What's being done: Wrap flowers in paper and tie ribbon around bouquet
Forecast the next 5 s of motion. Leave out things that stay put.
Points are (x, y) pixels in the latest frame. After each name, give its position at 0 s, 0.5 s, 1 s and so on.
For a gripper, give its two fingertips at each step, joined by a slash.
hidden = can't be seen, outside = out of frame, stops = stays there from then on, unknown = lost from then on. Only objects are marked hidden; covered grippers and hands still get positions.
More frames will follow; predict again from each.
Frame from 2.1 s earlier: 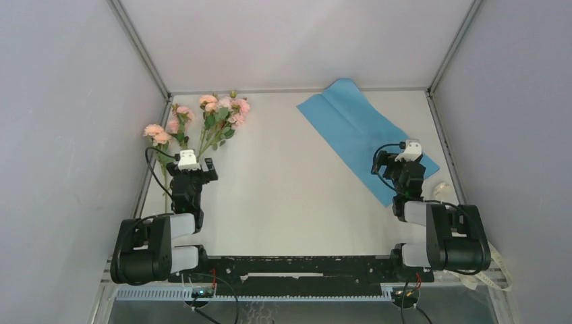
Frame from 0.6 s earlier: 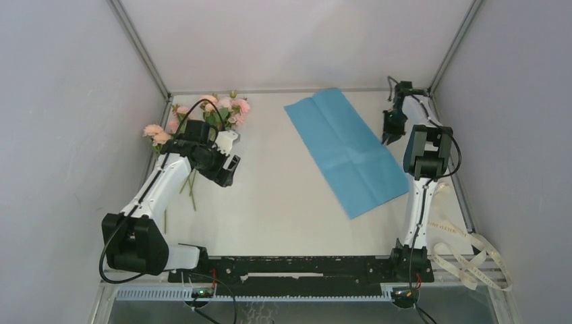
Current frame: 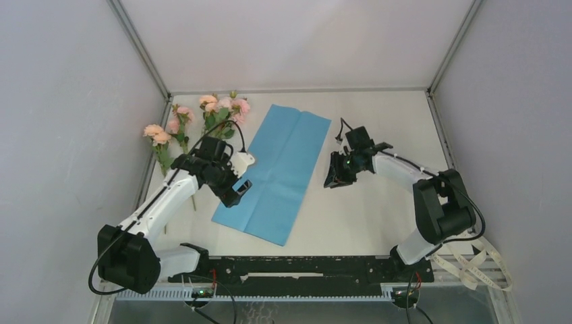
blue wrapping paper: (273, 174) (273, 174) (274, 172) (275, 167) (275, 164) (275, 164) (276, 161) (278, 155) (280, 150) (281, 151) (276, 160)
robot's left gripper: (223, 184)/(237, 202) (230, 198)/(238, 221) (257, 218)/(252, 244) (258, 220)/(258, 224) (261, 209)/(261, 209) (246, 197)/(246, 197) (247, 200)/(252, 218) (251, 193)/(255, 212) (258, 189)/(263, 206) (260, 195)/(260, 195) (249, 189)/(249, 189)
robot's right gripper: (324, 186)/(329, 186) (294, 195)/(299, 196) (296, 213)/(303, 213) (296, 218)/(303, 218) (297, 221)/(306, 223) (283, 216)/(291, 220) (278, 209)/(278, 209) (273, 194)/(273, 194) (273, 191)/(273, 191) (283, 188)/(289, 189) (303, 185)/(309, 170)

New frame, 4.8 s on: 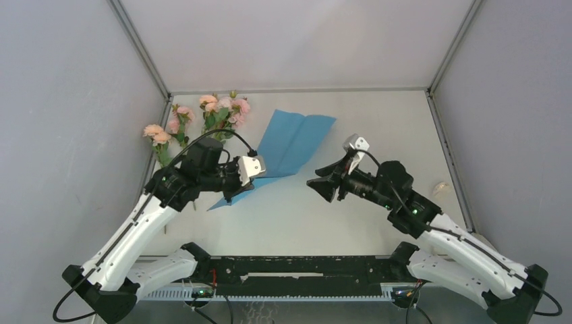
blue wrapping paper: (278, 157) (272, 166) (271, 166) (271, 166) (271, 165) (270, 165) (267, 169) (258, 181) (256, 187) (270, 174) (279, 162)
robot's left gripper: (254, 187)/(254, 187) (243, 191)/(243, 191) (244, 190)/(244, 190) (244, 191)/(244, 191) (244, 190)/(244, 190) (244, 190)/(244, 190) (234, 175)/(241, 204) (234, 169)/(243, 199) (236, 161)/(247, 187) (244, 162)/(244, 162) (229, 141)/(229, 141)
robot's right gripper: (306, 182)/(314, 172) (290, 184)/(292, 167) (278, 189)/(277, 178) (274, 182)/(273, 176) (273, 186)/(273, 179) (267, 189)/(267, 189) (266, 173)/(266, 173) (270, 171)/(270, 171) (273, 151)/(273, 151) (286, 151)/(294, 138) (339, 180)/(353, 184)

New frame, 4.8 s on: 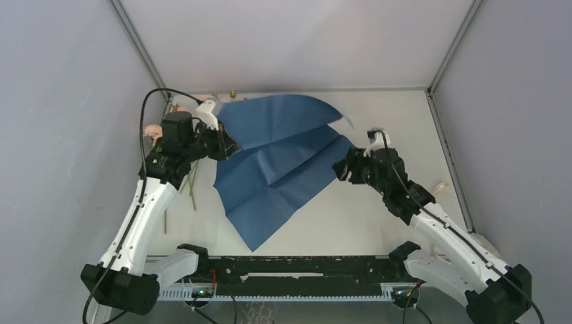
blue wrapping paper: (277, 161) (284, 164) (297, 170) (311, 176) stops
peach flower stem: (162, 166) (162, 166) (162, 166) (162, 166) (162, 166) (162, 166) (179, 151) (201, 131) (218, 127) (282, 125) (311, 134)
robot's left gripper: (240, 145)/(240, 145) (221, 162)/(221, 162) (239, 174)/(239, 174) (216, 170)/(235, 164) (164, 176)/(179, 175) (163, 176)/(170, 175) (165, 176)/(165, 176) (196, 140)/(196, 140) (228, 148)/(228, 148) (177, 156)/(201, 160) (174, 172)/(191, 179)
robot's right gripper: (333, 165)/(347, 166) (338, 184)/(352, 188) (322, 180)/(334, 181) (329, 187)/(341, 188) (323, 182)/(335, 181) (327, 186)/(340, 185) (328, 182)/(341, 180) (256, 188)/(273, 176) (227, 180)/(227, 180) (292, 156)/(292, 156) (312, 172)/(323, 171)

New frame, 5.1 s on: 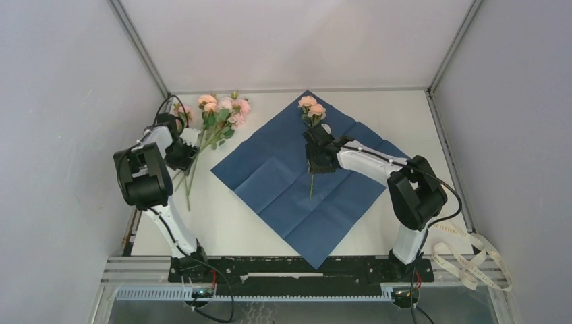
pink flower stem: (185, 148) (198, 144) (196, 150) (183, 164) (180, 166) (175, 161) (180, 139) (208, 117) (239, 131) (318, 124) (299, 143)
pale pink flower stem: (210, 135) (209, 135) (209, 139) (209, 147) stops
robot's left gripper: (177, 170)/(188, 174) (185, 176)/(185, 176) (187, 183)/(187, 183) (177, 189)/(188, 188) (174, 168)/(187, 166) (182, 166)/(184, 166) (155, 128)/(155, 128) (230, 139)/(230, 139) (241, 144)/(245, 147) (199, 146)/(224, 156) (189, 161)/(200, 166)
robot's right gripper: (312, 173)/(323, 171) (312, 170)/(322, 168) (312, 168)/(323, 166) (314, 175)/(325, 171) (328, 178)/(341, 175) (336, 174)/(348, 172) (323, 174)/(335, 171) (248, 186)/(260, 171) (231, 175)/(231, 175) (311, 149)/(311, 149) (314, 159)/(323, 158)

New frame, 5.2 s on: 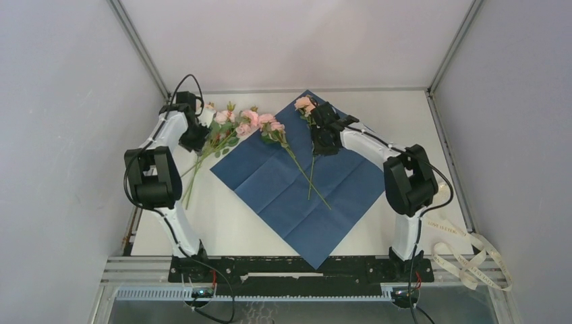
peach flower stem: (200, 148) (200, 148) (201, 147) (194, 140) (190, 122) (195, 117) (203, 126) (196, 125) (223, 170) (277, 142) (298, 135)
pale pink flower stem: (209, 147) (209, 146) (209, 146) (203, 139) (195, 129) (198, 127) (207, 133) (200, 131) (188, 150) (186, 157) (187, 158)
robot's left gripper: (192, 151)/(199, 154) (196, 147)/(204, 150) (199, 151)/(204, 152) (198, 148)/(198, 148) (181, 112)/(181, 112) (202, 125)/(202, 125) (208, 134)/(208, 134) (202, 134)/(202, 134) (158, 134)/(185, 129) (163, 142)/(188, 140) (176, 146)/(198, 147)
robot's right gripper: (315, 155)/(324, 154) (297, 148)/(305, 147) (289, 156)/(296, 155) (293, 148)/(293, 148) (306, 133)/(307, 133) (292, 133)/(304, 131) (211, 162)/(217, 157) (204, 162)/(204, 162) (201, 174)/(201, 174) (283, 135)/(283, 135) (306, 157)/(306, 157)

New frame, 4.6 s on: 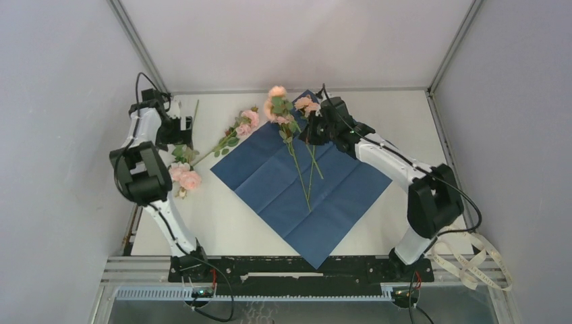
peach flower stem: (293, 125) (300, 139) stops
pale pink flower stem: (186, 158) (187, 158) (188, 158) (185, 131) (217, 146) (250, 150) (278, 145) (306, 140) (318, 143) stops
pink flower stem: (219, 145) (219, 145) (219, 145) (219, 145) (219, 145) (219, 145) (219, 145) (219, 145) (219, 145) (212, 131) (202, 93)
robot's left gripper: (169, 149)/(192, 148) (178, 148)/(197, 150) (186, 153)/(186, 153) (164, 128)/(164, 128) (219, 146)/(219, 146) (237, 154)/(237, 154) (239, 133)/(232, 160) (190, 139)/(201, 155) (201, 145)/(214, 158) (208, 148)/(208, 148) (207, 111)/(207, 111)
robot's right gripper: (300, 139)/(300, 139) (304, 156)/(306, 156) (303, 154)/(313, 155) (306, 137)/(318, 135) (336, 124)/(350, 120) (269, 190)/(276, 181) (282, 170)/(282, 170) (305, 154)/(309, 155) (314, 157)/(325, 159) (321, 150)/(333, 152) (303, 162)/(313, 157)

